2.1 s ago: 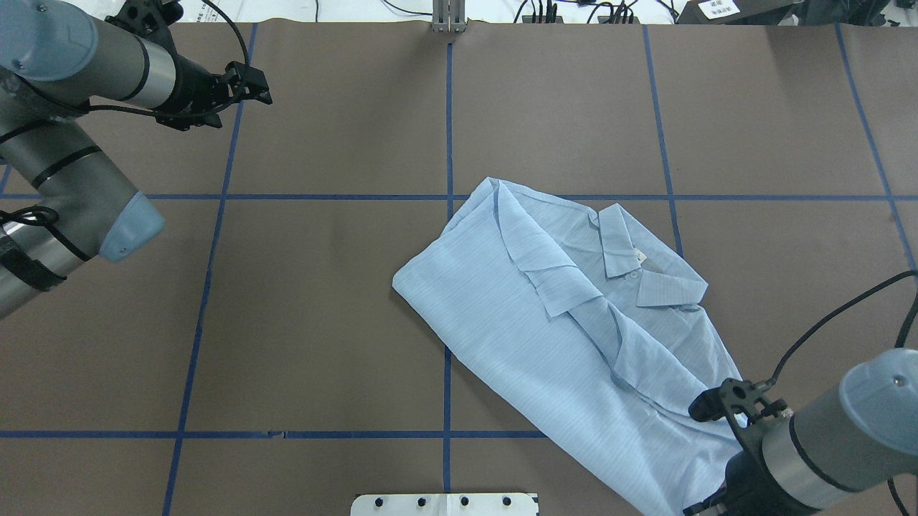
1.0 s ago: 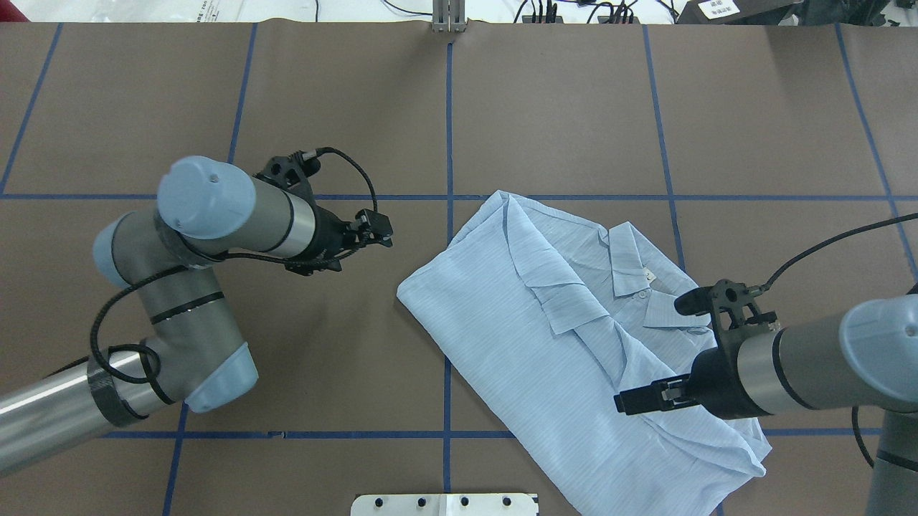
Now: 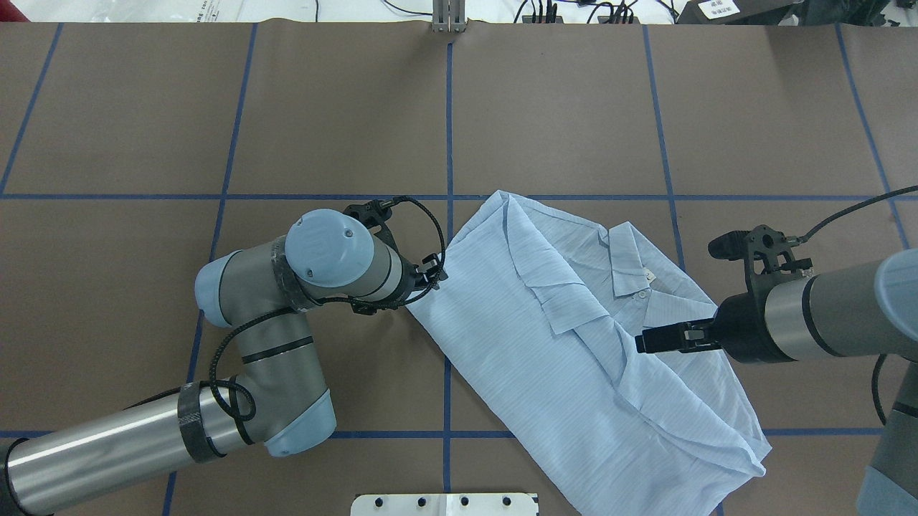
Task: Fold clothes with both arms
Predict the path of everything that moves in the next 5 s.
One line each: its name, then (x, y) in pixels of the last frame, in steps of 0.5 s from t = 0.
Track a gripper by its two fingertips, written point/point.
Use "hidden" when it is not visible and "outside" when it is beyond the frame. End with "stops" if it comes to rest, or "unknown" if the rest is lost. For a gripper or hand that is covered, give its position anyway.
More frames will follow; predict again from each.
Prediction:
light blue shirt: (591, 348) (591, 348) (589, 347) (554, 333) (523, 306) (502, 275) (485, 249) stops
robot's left gripper: (395, 302)/(433, 284) (398, 308)/(433, 293) (421, 301)/(423, 299) (404, 255)/(404, 255) (400, 166)/(400, 166) (397, 114)/(397, 114) (383, 103)/(395, 98) (341, 109)/(383, 92) (289, 144)/(339, 127) (278, 163)/(330, 146) (282, 170)/(334, 153)
robot's right gripper: (638, 344)/(691, 339) (639, 343)/(692, 338) (642, 337)/(695, 333) (641, 326)/(693, 323) (635, 317)/(688, 315) (633, 309)/(686, 307) (621, 299)/(672, 298) (592, 290)/(645, 288) (518, 319)/(574, 312) (493, 356)/(547, 344) (494, 366)/(547, 351)

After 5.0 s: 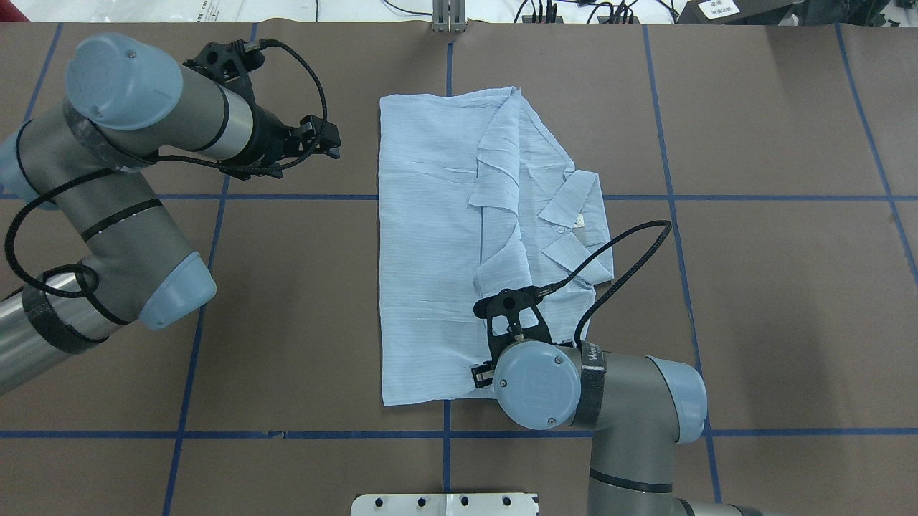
robot's left gripper: (282, 170)/(334, 153) (286, 177)/(337, 160) (300, 191)/(351, 173) (309, 195)/(360, 176) (309, 195)/(361, 177) (308, 195)/(359, 178) (310, 196)/(360, 179) (311, 196)/(361, 178) (316, 195)/(366, 177) (348, 250)/(399, 230) (375, 378)/(426, 354)
robot's right gripper: (494, 366)/(547, 351) (503, 365)/(555, 349) (536, 341)/(587, 322) (627, 352)/(681, 330) (584, 310)/(638, 289) (530, 268)/(582, 250) (524, 257)/(573, 238) (577, 241)/(625, 220) (628, 214)/(678, 190) (629, 233)/(683, 213) (612, 285)/(669, 274)

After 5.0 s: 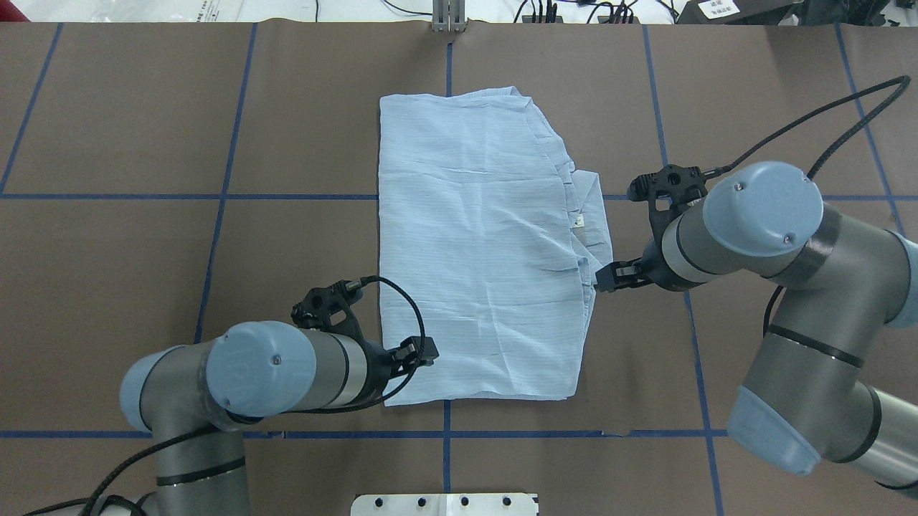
robot's left gripper: (375, 376)/(426, 352) (372, 411)/(422, 387) (374, 407)/(416, 386) (380, 402)/(411, 387) (383, 401)/(411, 387) (391, 400)/(412, 389) (396, 395)/(406, 390) (400, 384)/(401, 384) stops
robot's right gripper: (612, 284)/(670, 273) (591, 320)/(648, 315) (583, 331)/(641, 327) (582, 331)/(640, 328) (582, 332)/(640, 328) (583, 331)/(641, 328) (582, 332)/(640, 329) (552, 349)/(611, 353) (510, 360)/(564, 382) (517, 359)/(566, 389) (522, 368)/(571, 399)

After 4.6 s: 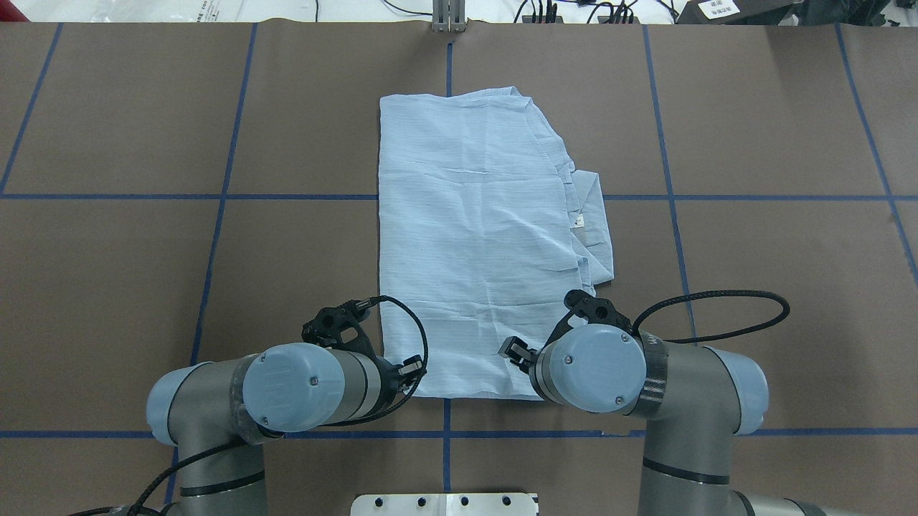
light blue shirt: (485, 249) (485, 249) (485, 249) (485, 249) (485, 249) (485, 249) (482, 259) (473, 306) (466, 335) (469, 308) (469, 287)
robot's left gripper: (402, 382)/(402, 382) (402, 382)/(402, 382) (401, 381)/(402, 381) (401, 381)/(401, 381) (401, 380)/(401, 380) (401, 379)/(401, 379) (398, 391)/(398, 390) (376, 458)/(376, 458) (354, 480)/(354, 479) (368, 374)/(368, 374) (378, 276)/(378, 275)
robot's right gripper: (518, 360)/(567, 391) (523, 369)/(571, 399) (523, 371)/(572, 401) (531, 377)/(563, 397) (542, 386)/(544, 388) (533, 376)/(533, 377) (527, 379)/(528, 380) (525, 437)/(526, 437) (526, 438)/(527, 439) (533, 351)/(534, 352) (524, 270)/(525, 270)

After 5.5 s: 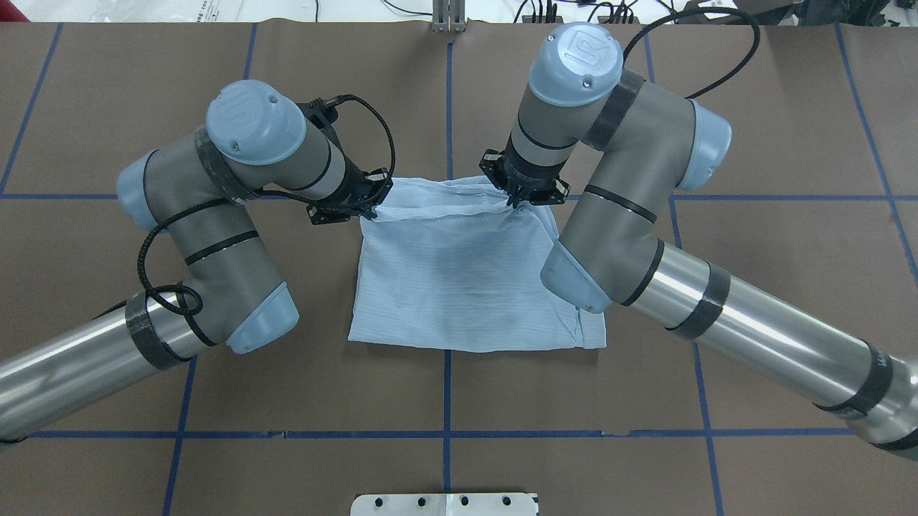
robot's left gripper: (371, 215)/(371, 215) (368, 191)/(368, 191) (373, 186)/(373, 186) (354, 180)/(375, 169) (309, 166)/(358, 144) (182, 139)/(239, 134) (3, 93)/(65, 110) outside outside outside outside
robot's right gripper: (514, 204)/(515, 204) (507, 180)/(508, 181) (502, 173)/(502, 173) (498, 160)/(515, 167) (506, 135)/(554, 153) (642, 115)/(696, 116) (823, 105)/(879, 92) outside outside outside outside

